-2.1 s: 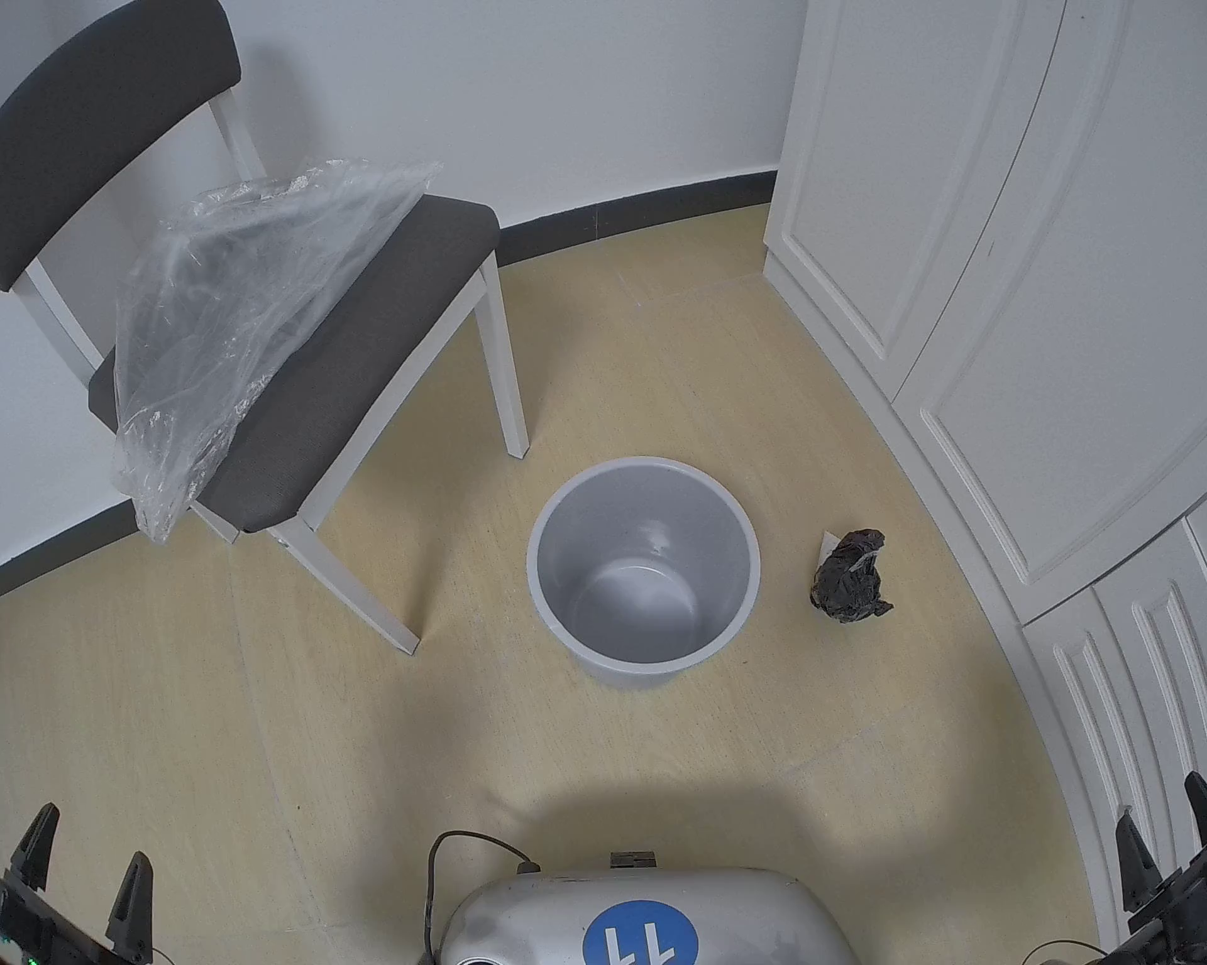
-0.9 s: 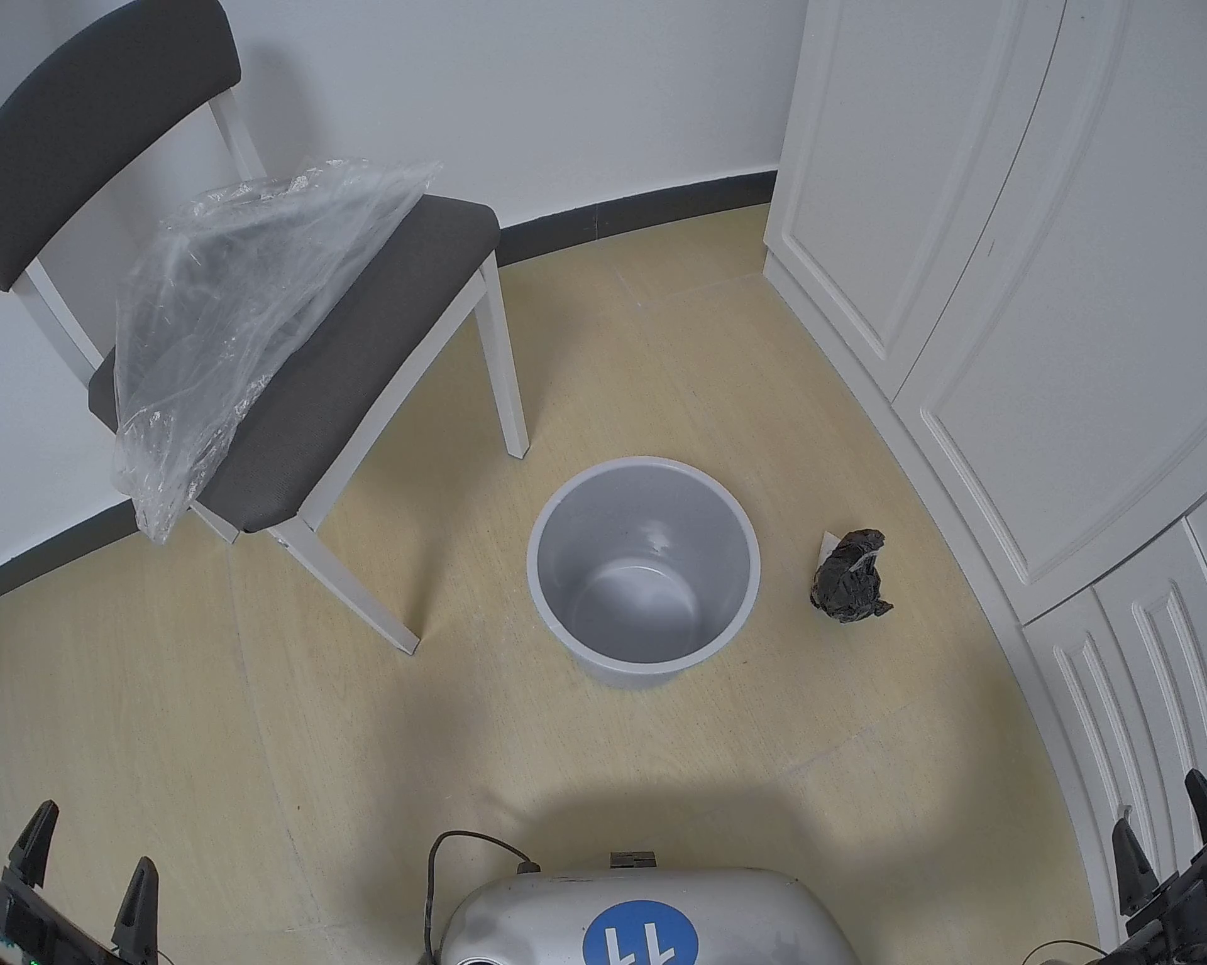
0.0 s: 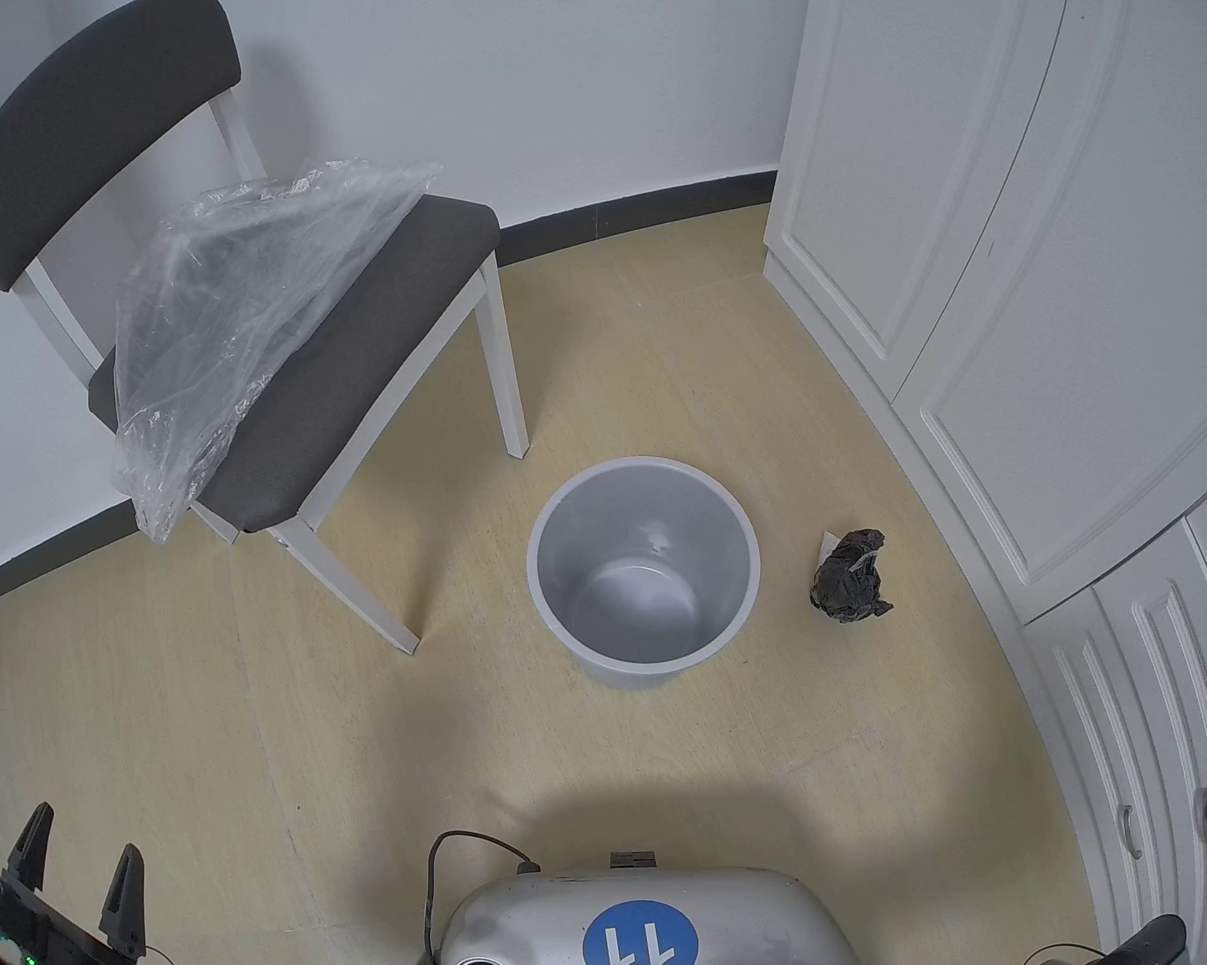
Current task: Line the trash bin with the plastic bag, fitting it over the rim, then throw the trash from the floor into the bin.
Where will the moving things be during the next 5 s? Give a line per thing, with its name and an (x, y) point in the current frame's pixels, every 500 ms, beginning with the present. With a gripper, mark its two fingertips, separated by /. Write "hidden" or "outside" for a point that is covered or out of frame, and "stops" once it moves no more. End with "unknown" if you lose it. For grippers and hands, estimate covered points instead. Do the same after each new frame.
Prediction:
robot's left gripper: (52, 809)/(134, 848) outside/(62, 802) outside/(54, 666) (44, 535)/(137, 584) (72, 509)/(161, 547) (52, 527)/(130, 560) (71, 514)/(149, 573) (64, 437)/(154, 471) (94, 451)/(185, 484) (76, 429)/(164, 455) (32, 405)/(114, 424)
robot's right gripper: outside outside outside (1150, 487)/(1206, 504) (1147, 481)/(1203, 499) (1155, 473)/outside (1160, 467)/outside (1165, 457)/outside (1174, 451)/outside (1182, 444)/outside (1186, 441)/outside

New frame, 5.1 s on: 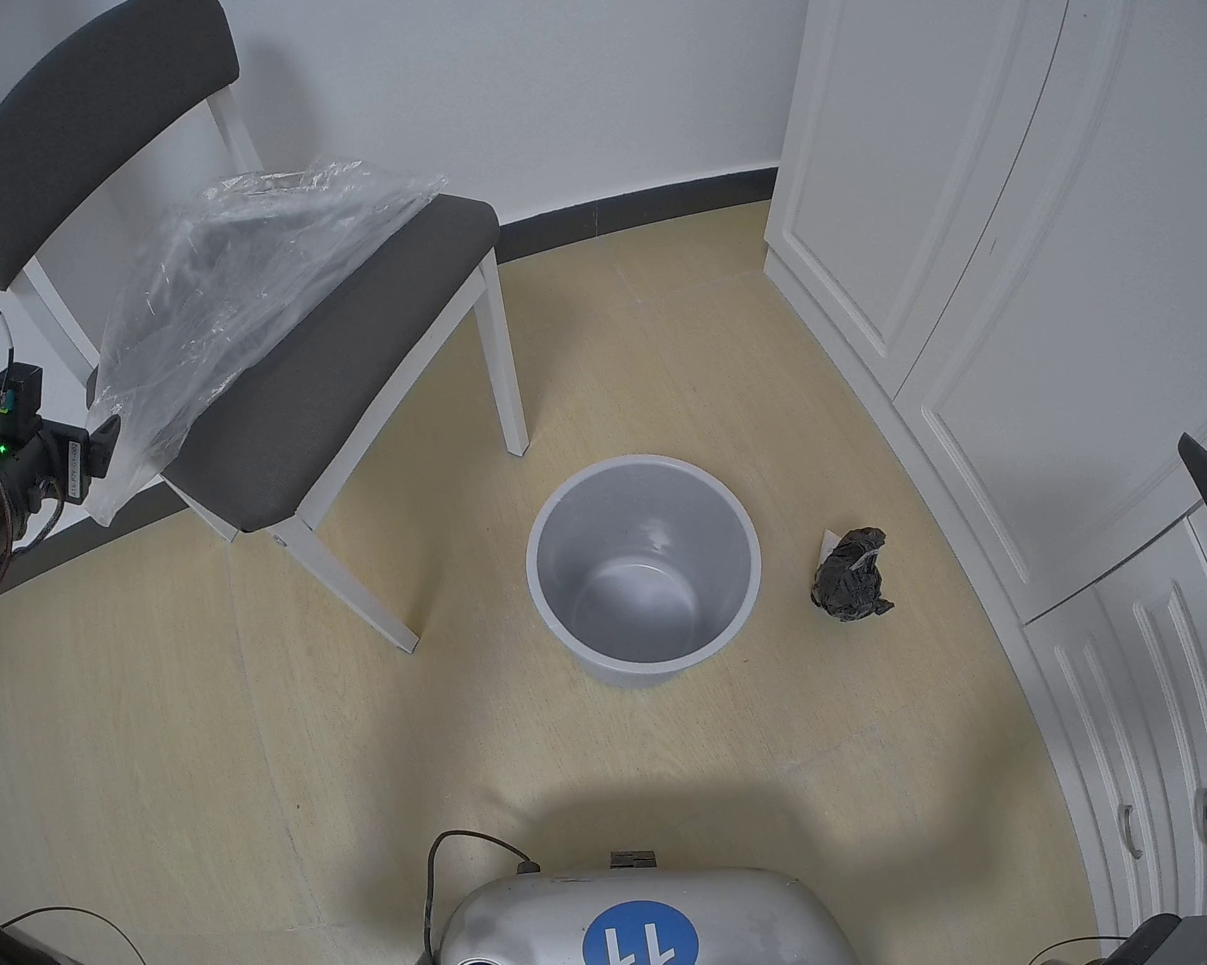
clear plastic bag: (232, 303) (232, 303) (231, 299) (230, 291) (230, 288) (231, 285) (232, 282) (233, 279) stops
robot's left gripper: (32, 406)/(114, 425) (63, 427)/(149, 454) (74, 434)/(159, 460) (61, 402)/(145, 421) (58, 401)/(140, 419) (58, 415)/(139, 425) (57, 405)/(138, 412) (60, 386)/(141, 391) (89, 384)/(174, 392) (86, 372)/(169, 376) (85, 363)/(168, 365)

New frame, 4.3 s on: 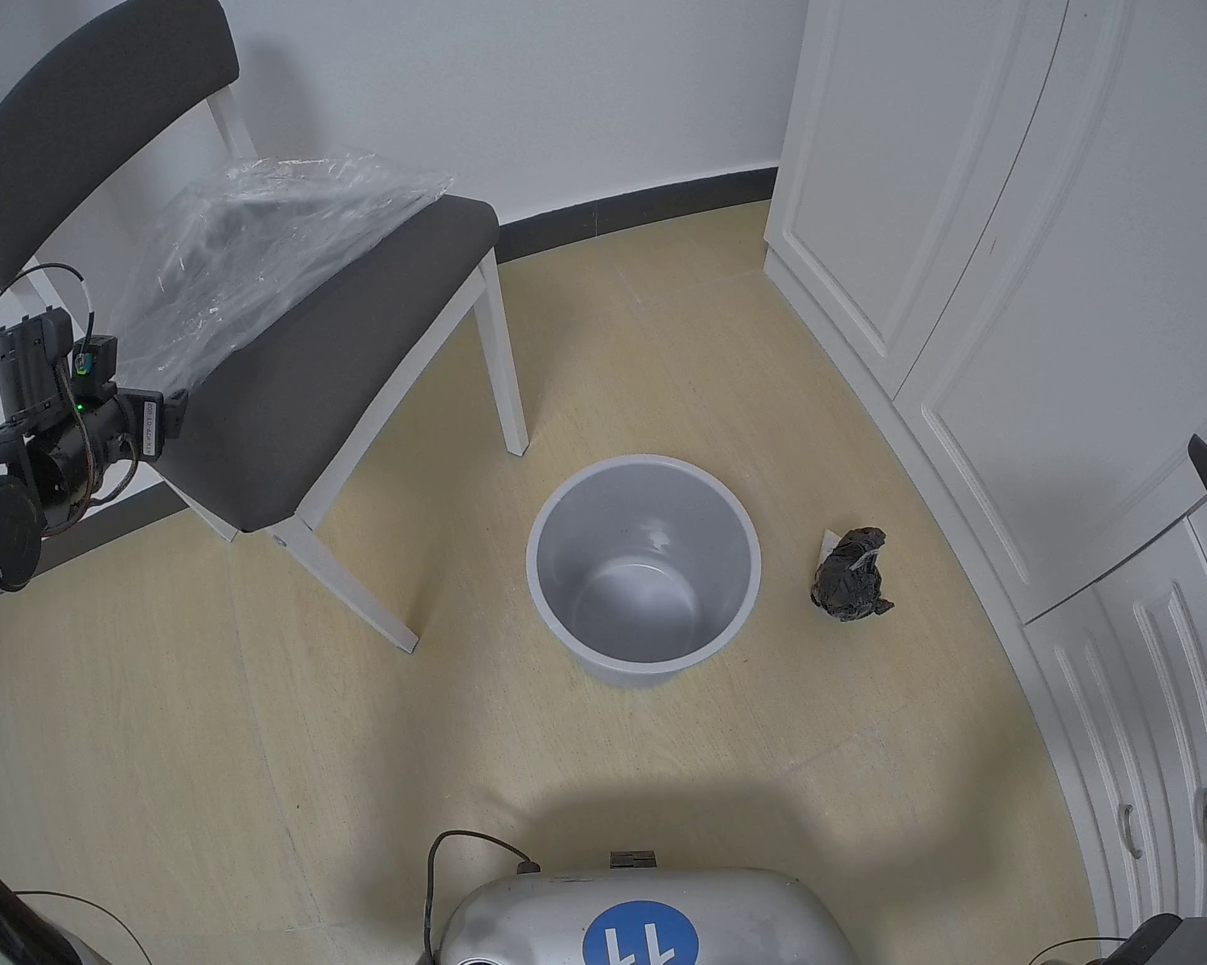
clear plastic bag: (238, 275) (237, 272) (236, 270) (236, 270) (238, 271) (240, 272) (243, 274) (245, 277) (268, 296) (321, 303) (355, 307)
robot's left gripper: (95, 390)/(179, 398) (83, 358)/(166, 359) (83, 355)/(165, 357) (84, 327)/(164, 319) (101, 343)/(182, 337) (123, 348)/(203, 344) (158, 343)/(165, 343) (165, 349)/(170, 348) (244, 313)/(249, 313) (320, 243)/(326, 243) (356, 219)/(363, 219)
robot's right gripper: (1196, 442)/outside (1198, 442)/outside (1198, 442)/outside (1192, 450)/outside (1190, 452)/outside (1193, 451)/outside (1193, 451)/outside (1195, 447)/outside (1177, 460)/outside (1119, 441)/(1171, 478) (1065, 429)/(1116, 480)

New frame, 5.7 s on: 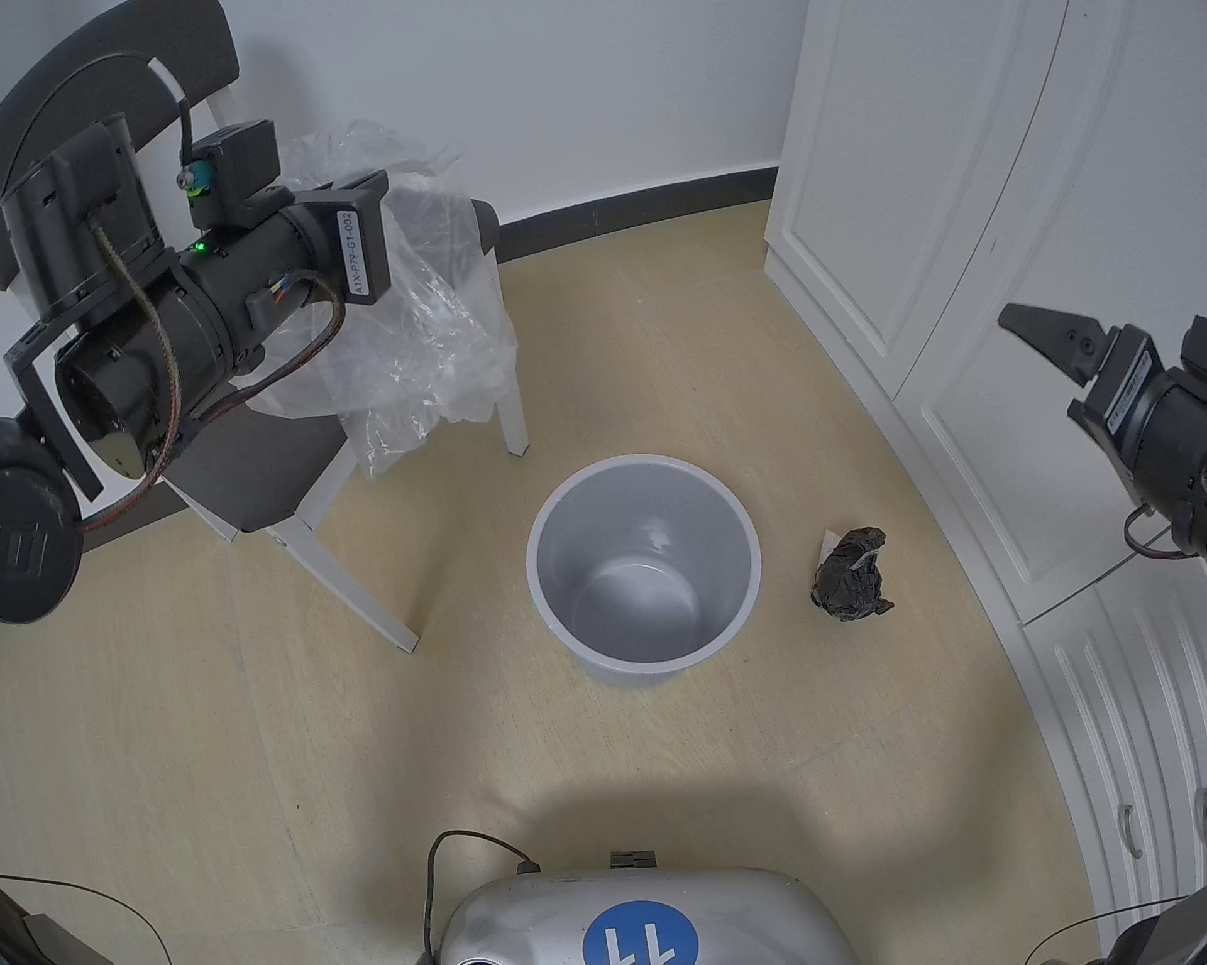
clear plastic bag: (387, 305) (410, 318) (434, 331) (457, 344) (485, 378) (499, 414) (480, 432) (465, 415) (473, 403) stops
robot's left gripper: (378, 184)/(386, 184) (413, 164)/(422, 164) (432, 135)/(441, 136) (436, 116)/(445, 116) (451, 128)/(461, 129) (424, 132)/(435, 132) (411, 102)/(422, 102) (407, 85)/(418, 84) (410, 82)/(421, 81) (423, 57)/(435, 56) (428, 53)/(440, 51)
robot's right gripper: (1007, 318)/(1073, 407) (916, 364)/(989, 454) (886, 427)/(957, 506) (788, 507)/(871, 566) (679, 565)/(770, 608) (695, 534)/(779, 584) (712, 537)/(794, 585) (728, 520)/(800, 570) (700, 551)/(777, 596) (640, 558)/(719, 603) (606, 605)/(691, 642)

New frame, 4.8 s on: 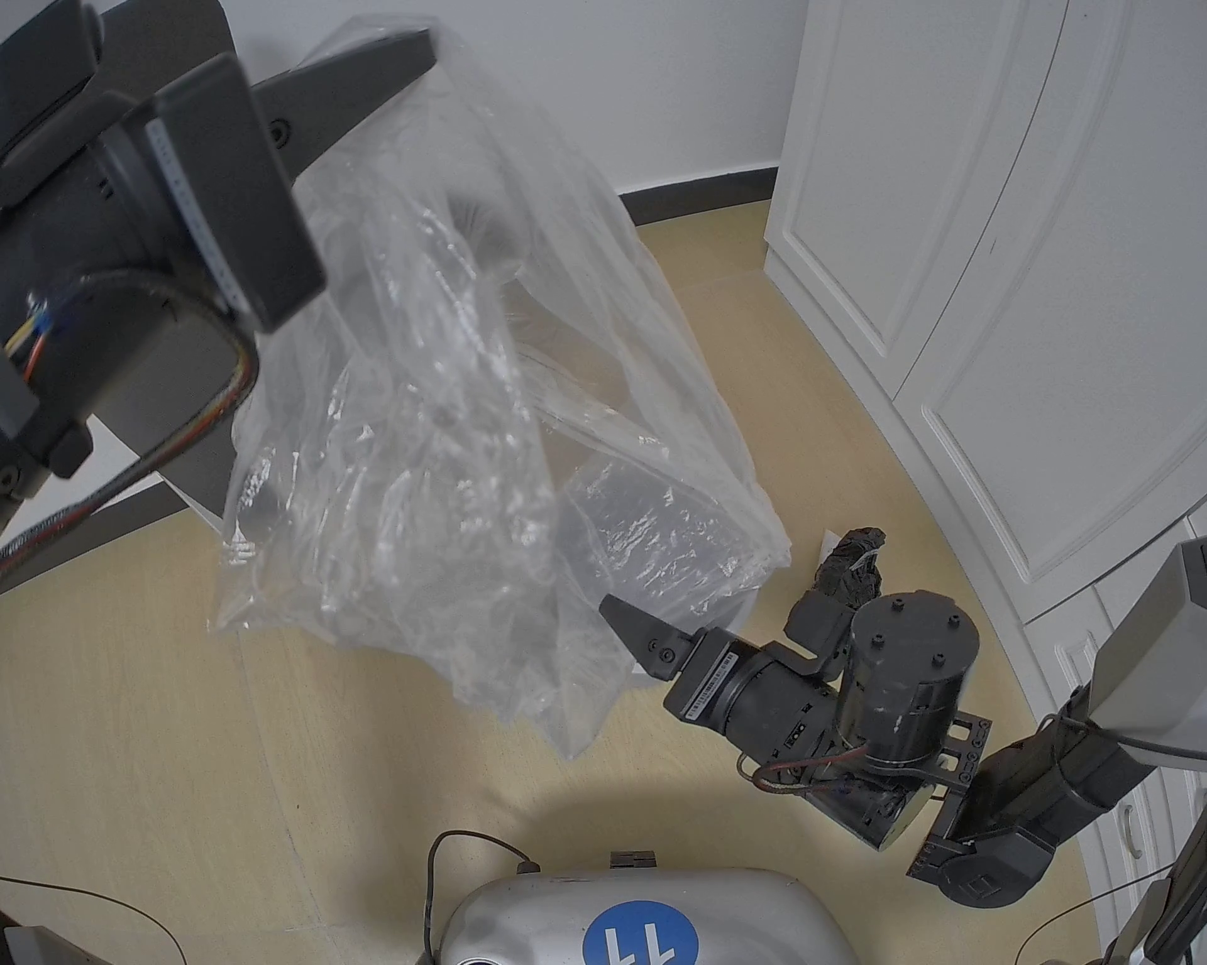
clear plastic bag: (479, 403) (479, 397) (487, 384) (477, 372) (468, 370) (466, 384) (476, 393) (493, 425) (535, 474) (599, 510) (637, 562)
robot's left gripper: (428, 54)/(439, 52) (429, 51)/(441, 50) (424, 45)/(436, 43) (421, 44)/(433, 41) (420, 40)/(432, 38) (425, 39)/(436, 36) (416, 45)/(427, 42) (353, 121)/(363, 120) (347, 279)/(356, 281) (374, 520)/(383, 524) (383, 574)/(391, 577)
robot's right gripper: (609, 603)/(693, 641) (611, 587)/(694, 627) (625, 568)/(706, 612) (636, 554)/(715, 599) (639, 543)/(716, 588) (619, 563)/(698, 603) (640, 564)/(681, 586) (694, 541)/(697, 543) (748, 531)/(752, 534) (821, 466)/(826, 468) (876, 455)/(881, 457)

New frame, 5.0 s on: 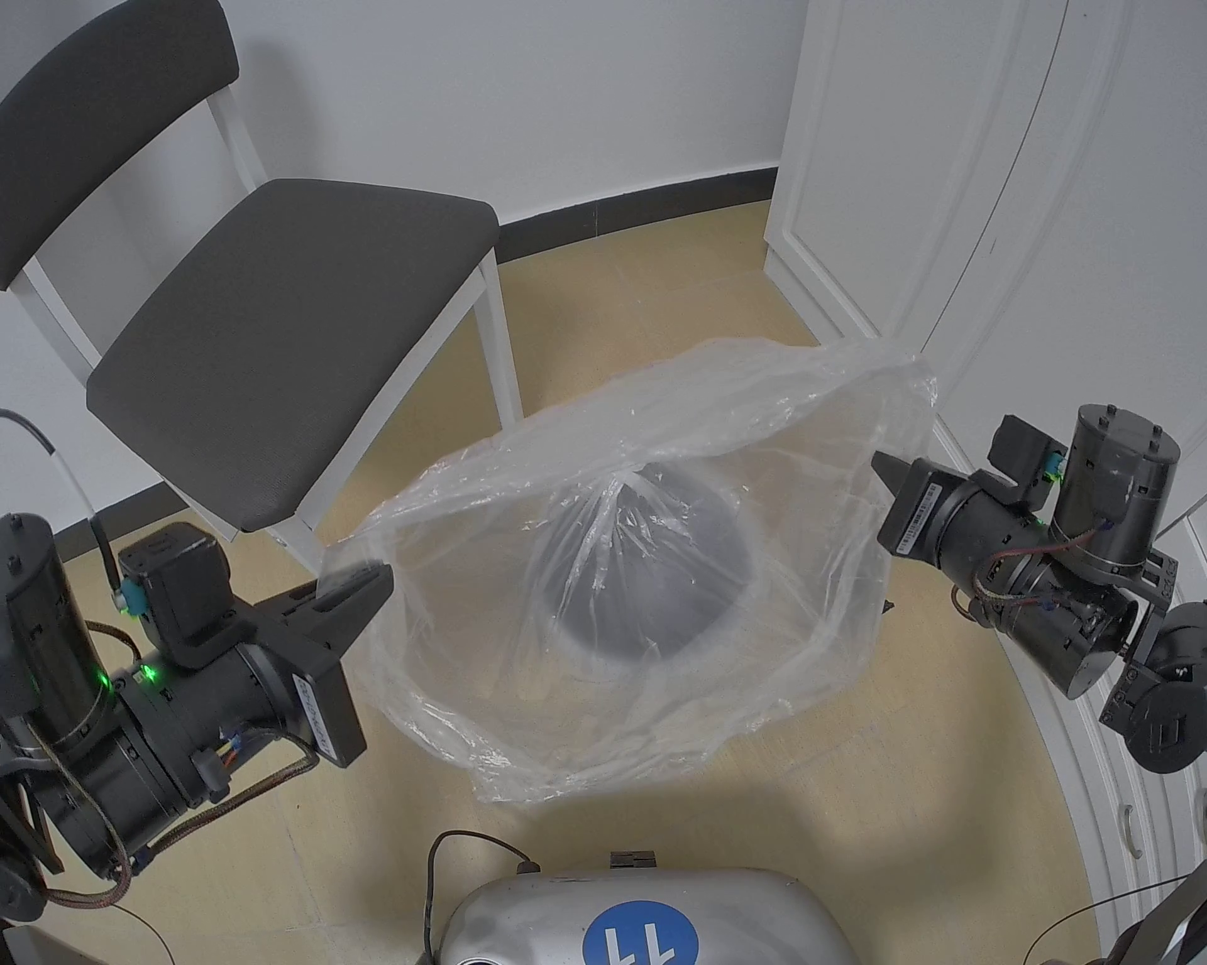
clear plastic bag: (639, 565) (647, 589) (655, 613) (648, 615) (629, 607) (615, 608) (614, 610) (622, 628) (635, 661) (647, 694) (654, 711)
robot's left gripper: (383, 578)/(391, 580) (358, 590)/(365, 592) (360, 601)/(367, 603) (347, 585)/(354, 587) (301, 568)/(308, 569) (286, 560)/(293, 561) (277, 556)/(283, 557) (265, 550)/(271, 552) (287, 558)/(294, 559) (369, 637)/(376, 641) (452, 682)/(459, 687)
robot's right gripper: (878, 459)/(883, 460) (900, 541)/(906, 540) (941, 583)/(946, 581) (951, 561)/(956, 559) (958, 586)/(963, 583) (961, 605)/(966, 602) (969, 612)/(975, 609) (985, 606)/(990, 603) (984, 609)/(989, 606) (956, 641)/(961, 637) (914, 658)/(919, 653)

